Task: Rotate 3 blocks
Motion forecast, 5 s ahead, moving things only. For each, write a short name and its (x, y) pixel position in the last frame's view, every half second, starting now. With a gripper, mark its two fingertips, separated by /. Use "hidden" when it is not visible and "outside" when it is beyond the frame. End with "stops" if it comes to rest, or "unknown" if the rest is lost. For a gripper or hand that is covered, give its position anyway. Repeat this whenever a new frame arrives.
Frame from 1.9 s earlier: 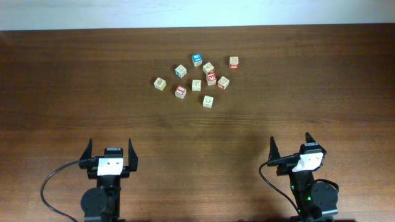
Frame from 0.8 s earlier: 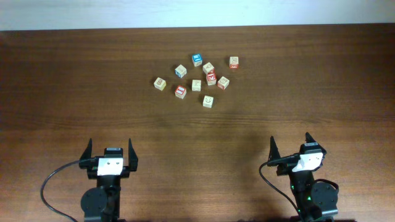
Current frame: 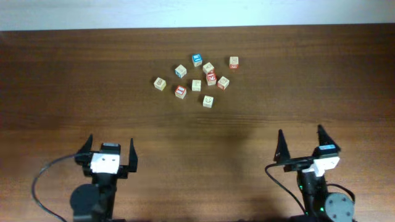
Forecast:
cream block with blue 2 face: (208, 101) (208, 101) (213, 104) (224, 112) (235, 119) (241, 122) (242, 123) (242, 123) (242, 123) (242, 123) hidden
cream block with red side: (223, 83) (223, 83) (223, 83) (223, 83) (223, 83) (223, 83) (224, 85) (227, 100) (230, 118) (231, 122) (231, 122)
robot's left gripper: (95, 137)/(131, 139) (95, 95)/(131, 103) (105, 90)/(135, 90) (90, 107)/(120, 98) stops
robot's right gripper: (280, 133)/(315, 128) (272, 108)/(307, 98) (203, 86)/(225, 88) (203, 98)/(214, 100) (226, 121)/(234, 121) (222, 83)/(237, 82) (218, 78)/(228, 82) (220, 86)/(232, 84) (225, 119)/(231, 119) (214, 96)/(226, 95) (189, 82)/(203, 81)

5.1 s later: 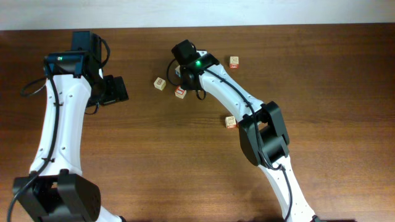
cream block with red side: (231, 122) (231, 122) (229, 122) (227, 122) (225, 122) (218, 122) stops
plain cream letter block: hidden (211, 114) (215, 122) (215, 122) (214, 123) (209, 123) stops
robot's left gripper: (87, 108)/(121, 98) (87, 108)/(120, 98) (87, 108)/(120, 99) (97, 91)/(133, 85) (98, 92)/(133, 86) (108, 95)/(141, 89) stops
robot's right gripper: (189, 82)/(202, 82) (208, 114)/(215, 113) (205, 107)/(220, 105) (280, 104)/(293, 106) (245, 122)/(248, 122) (230, 118)/(235, 119) (221, 110)/(228, 111) (221, 113)/(227, 114) (220, 114)/(226, 114) (235, 111)/(243, 112) (229, 120)/(236, 121)

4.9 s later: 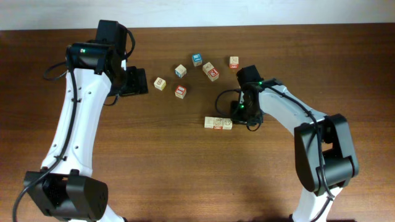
cream block with blue 2 face: (227, 123) (221, 122) (221, 122) (221, 123) (220, 123) (220, 123) (220, 123) (220, 123) (221, 123) (219, 123) (217, 123)
cream block with red side: (218, 123) (212, 123) (212, 123) (212, 123) (211, 123) (210, 123) (210, 123) (211, 123) (212, 123) (210, 123) (207, 122)
plain cream letter block: (209, 123) (203, 123) (203, 123) (203, 123) (202, 123) (202, 123) (202, 123) (202, 123) (203, 123) (201, 123) (198, 122)
robot's left gripper: (110, 94)/(141, 88) (112, 96)/(141, 90) (164, 107)/(164, 107) (183, 121)/(183, 121) (182, 122)/(182, 122) (183, 120)/(183, 120) (195, 124)/(195, 124) (197, 122)/(197, 122) (198, 122)/(198, 122) (198, 122)/(198, 122) (194, 121)/(194, 121)
robot's right gripper: (233, 121)/(240, 121) (232, 112)/(242, 112) (249, 104)/(255, 105) (229, 118)/(229, 118) (225, 123)/(225, 123) (229, 123)/(229, 123) (226, 122)/(227, 122) (226, 122)/(226, 122) (226, 122)/(227, 122) (225, 123)/(225, 123) (221, 122)/(221, 122)

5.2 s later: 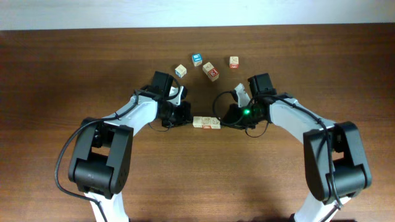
cream block with blue 2 face: (216, 123) (210, 119) hidden hidden hidden (201, 115) stops
cream block with red side: (207, 123) (201, 121) stops
robot's left gripper: (194, 121)/(194, 121) (191, 121)/(191, 121) (192, 123)/(192, 123) (173, 121)/(173, 121) (166, 107)/(166, 107) (149, 94)/(154, 94) (130, 100)/(164, 103) (130, 100)/(164, 103) (130, 100)/(164, 103) (93, 120)/(131, 124) (103, 136)/(137, 142)
robot's right gripper: (221, 123)/(221, 123) (214, 120)/(214, 120) (197, 121)/(197, 121) (199, 115)/(199, 115) (195, 115)/(201, 114) (223, 113)/(241, 107) (288, 158)/(328, 152) (273, 138)/(304, 135) stops

